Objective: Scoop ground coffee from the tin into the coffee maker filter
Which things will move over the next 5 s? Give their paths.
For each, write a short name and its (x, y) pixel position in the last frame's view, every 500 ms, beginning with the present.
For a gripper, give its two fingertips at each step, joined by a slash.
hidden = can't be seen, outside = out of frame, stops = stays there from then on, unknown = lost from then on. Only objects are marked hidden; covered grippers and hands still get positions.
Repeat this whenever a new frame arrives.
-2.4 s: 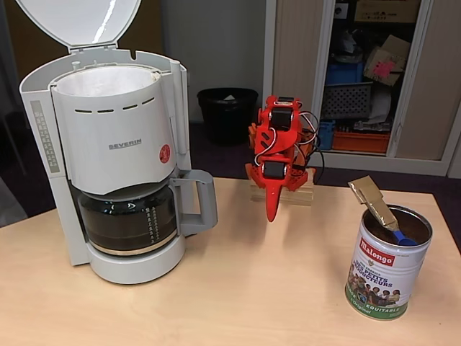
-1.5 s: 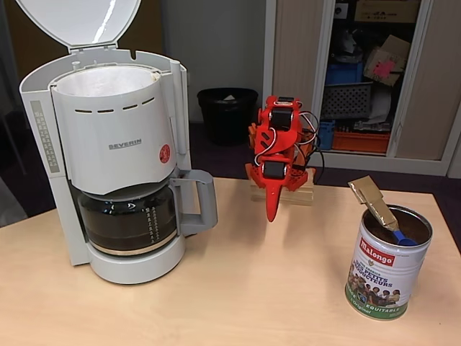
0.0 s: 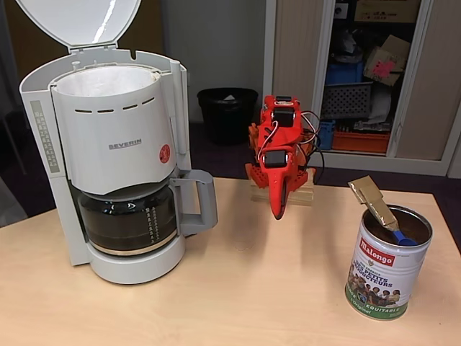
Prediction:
gripper: (277, 219)/(277, 219) (307, 198)/(307, 198) (319, 188)/(323, 182) (339, 196)/(348, 190) (355, 190)/(366, 183) (354, 199)/(365, 192) (361, 199)/(375, 191) (364, 202)/(377, 194) (363, 204)/(376, 196) (365, 209)/(377, 202) (370, 209)/(381, 203)

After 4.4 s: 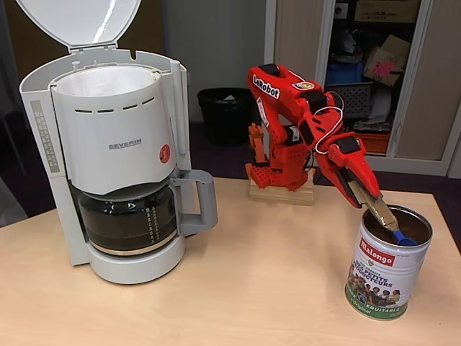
blue scoop with cardboard handle: (382, 212) (382, 212) (382, 212) (382, 212) (382, 211) (381, 211) (380, 210) (371, 203) (367, 203) (377, 211) (386, 210)
gripper: (363, 209)/(375, 203) (370, 209)/(382, 203) (370, 210)/(380, 205) (369, 210)/(379, 205) (373, 206)/(374, 205) (373, 205)/(374, 204) (375, 202)/(376, 202) (356, 196)/(358, 195) (353, 191)/(355, 191) (378, 209)/(380, 209) (386, 203)/(388, 203)

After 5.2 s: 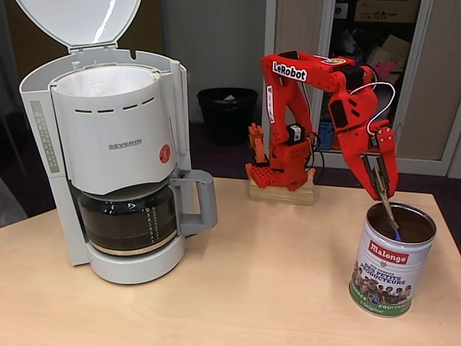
blue scoop with cardboard handle: (389, 209) (396, 203) (404, 196) (401, 199) (392, 200) (389, 192) (383, 185) (381, 183) (383, 185) (380, 192) (380, 190)
gripper: (386, 201)/(388, 200) (390, 194)/(392, 194) (401, 188)/(402, 188) (397, 194)/(399, 194) (386, 189)/(387, 188) (385, 183)/(386, 182) (376, 174)/(377, 173) (372, 171)/(373, 170) (375, 173)/(375, 172) (372, 182)/(373, 181) (369, 182)/(370, 181)

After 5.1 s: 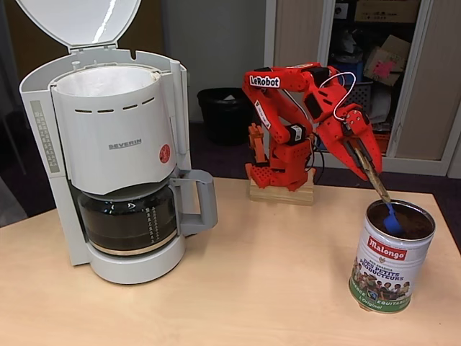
blue scoop with cardboard handle: (380, 190) (376, 191) (379, 185) (375, 190) (381, 182) (372, 190) (380, 178) (389, 151) (385, 129) (369, 109) (333, 87)
gripper: (372, 179)/(373, 178) (369, 181)/(370, 180) (370, 175)/(372, 174) (367, 181)/(368, 181) (373, 171)/(374, 170) (362, 186)/(364, 186) (368, 169)/(369, 168) (383, 136)/(384, 135) (382, 115)/(383, 113) (364, 106)/(364, 104) (322, 88)/(322, 86)

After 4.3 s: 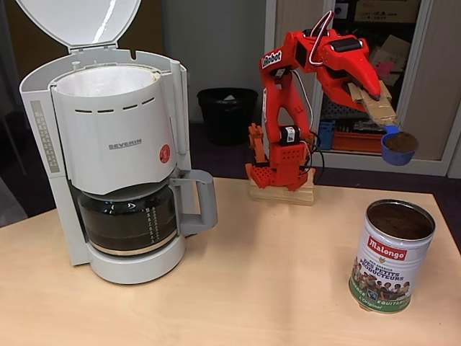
blue scoop with cardboard handle: (383, 118) (347, 96) (311, 74) (275, 52) (197, 20) (150, 1) hidden hidden (148, 22) (150, 20) (153, 17)
gripper: (381, 104)/(381, 102) (339, 93)/(339, 91) (304, 67)/(304, 65) (284, 40)/(284, 37) (212, 1)/outside outside outside (181, 1)/outside (173, 12)/(172, 11) (169, 22)/(168, 21) (172, 13)/(171, 12)

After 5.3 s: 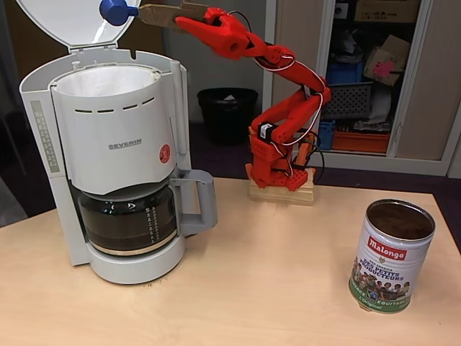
blue scoop with cardboard handle: (155, 14) (156, 14) (158, 11) (154, 12) (145, 7) hidden hidden hidden (285, 37) (322, 83) (385, 159)
gripper: (175, 13)/(174, 12) (178, 14)/(177, 14) (180, 10)/(178, 10) (177, 6)/(176, 6) (165, 0)/(163, 1) outside outside outside (255, 17)/(254, 15) (360, 80)/(360, 78) (378, 151)/(379, 150)

